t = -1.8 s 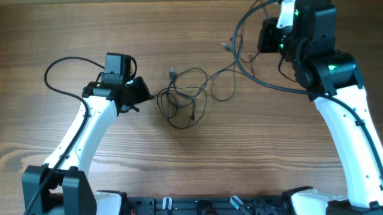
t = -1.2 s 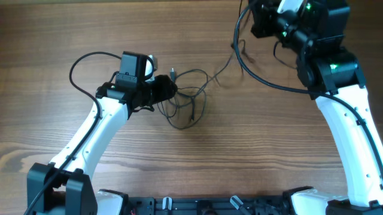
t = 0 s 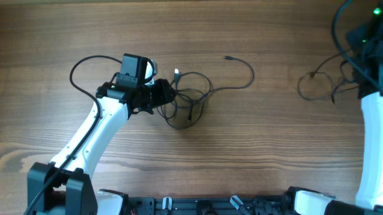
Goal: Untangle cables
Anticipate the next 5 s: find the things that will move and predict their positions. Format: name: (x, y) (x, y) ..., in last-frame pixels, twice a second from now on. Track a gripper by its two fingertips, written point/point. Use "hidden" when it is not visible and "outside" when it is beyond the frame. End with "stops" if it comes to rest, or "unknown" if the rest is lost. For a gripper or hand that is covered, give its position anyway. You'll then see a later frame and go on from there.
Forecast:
black cable with small plugs: (326, 82) (344, 82) (348, 87) (352, 89) (355, 90) (359, 90) stops
black cable with silver plug: (183, 99) (183, 99) (183, 99) (183, 99) (183, 99) (183, 99) (183, 99) (181, 99) (173, 96) (188, 61) (197, 48)
short black USB cable: (205, 93) (205, 93) (205, 93) (205, 93) (205, 93) (205, 93) (205, 93) (205, 93) (194, 88) (195, 58) (200, 54)
robot's left gripper: (163, 98)/(175, 93) (160, 100)/(173, 96) (159, 100)/(172, 96) (158, 100)/(171, 96) (154, 101)/(167, 96) (137, 101)/(152, 95) (125, 104)/(142, 94) (125, 104)/(142, 94) (122, 105)/(139, 94) stops
robot's right gripper: (377, 37)/(377, 37) outside outside (342, 46)/(359, 55) (298, 57)/(315, 63) (223, 79)/(240, 77) (195, 94)/(212, 95) (190, 104)/(203, 104) (189, 102)/(190, 102) (195, 34)/(196, 34) (202, 56)/(202, 56)

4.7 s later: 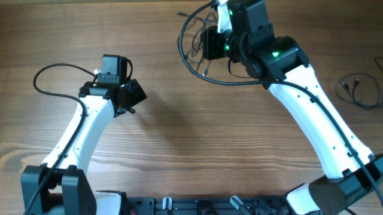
black cable with silver plug: (200, 39) (194, 54) (189, 69) (195, 47) (222, 32) (306, 48) (334, 72) (336, 84) (339, 90) stops
short black USB cable: (199, 41) (202, 64) (205, 87) (203, 89) stops
robot's left gripper: (121, 105)/(139, 94) (121, 105)/(139, 94) (121, 105)/(139, 94) (130, 99)/(147, 88) (134, 101)/(151, 89) (134, 101)/(151, 89) (134, 102)/(151, 90) (134, 102)/(151, 90) (121, 106)/(141, 96) (105, 111)/(127, 99) (88, 128)/(108, 108)
robot's right gripper: (203, 38)/(203, 38) (202, 63)/(202, 63) (184, 42)/(184, 42) (185, 0)/outside outside (340, 24)/(341, 24) outside (369, 79)/(378, 90) (325, 60)/(336, 70) (236, 69)/(251, 68) (189, 74)/(204, 63)

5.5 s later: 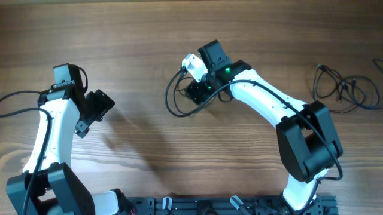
short black USB cable: (201, 90) (200, 90) (199, 89) (200, 88) (201, 88) (199, 87) (246, 81) (306, 75) (366, 69) (349, 85) (351, 86)
robot's left gripper: (89, 128)/(109, 107) (89, 128)/(109, 107) (89, 128)/(109, 107) (89, 128)/(109, 107) (89, 128)/(109, 107) (89, 128)/(109, 107) (90, 128)/(109, 107) (90, 128)/(109, 107) (91, 126)/(111, 105) (98, 121)/(119, 102) (112, 108)/(136, 92)
robot's right gripper: (187, 95)/(200, 80) (189, 101)/(202, 85) (186, 96)/(200, 82) (185, 83)/(201, 66) (198, 90)/(214, 71) (205, 83)/(205, 83) (219, 53)/(220, 53) (323, 32)/(324, 32) outside (378, 58)/outside (326, 50)/(344, 62)

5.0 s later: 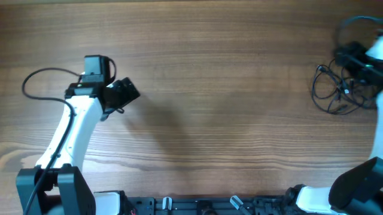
robot's left gripper: (112, 108)/(136, 92) (115, 120)/(142, 109) (104, 127)/(131, 112) (92, 114)/(123, 106) (94, 128)/(125, 119) (98, 141)/(128, 132) stops
robot's right gripper: (326, 50)/(344, 62) (251, 72)/(279, 68) (254, 77)/(284, 75) (267, 87)/(301, 82) (263, 87)/(296, 82) (257, 91)/(287, 88) (272, 82)/(307, 78) (281, 91)/(319, 85) (283, 102)/(323, 96) (284, 105)/(323, 100) (270, 112)/(303, 107)

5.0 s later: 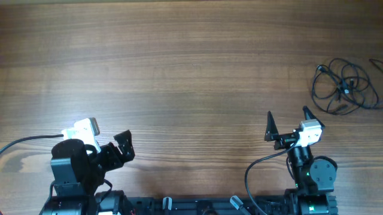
robot's left gripper: (98, 141)/(129, 132) (98, 141)/(129, 132) (98, 141)/(129, 132) (98, 141)/(128, 132) (104, 135)/(132, 129) (103, 119)/(132, 117) (101, 110)/(133, 111) (104, 113)/(135, 115) stops

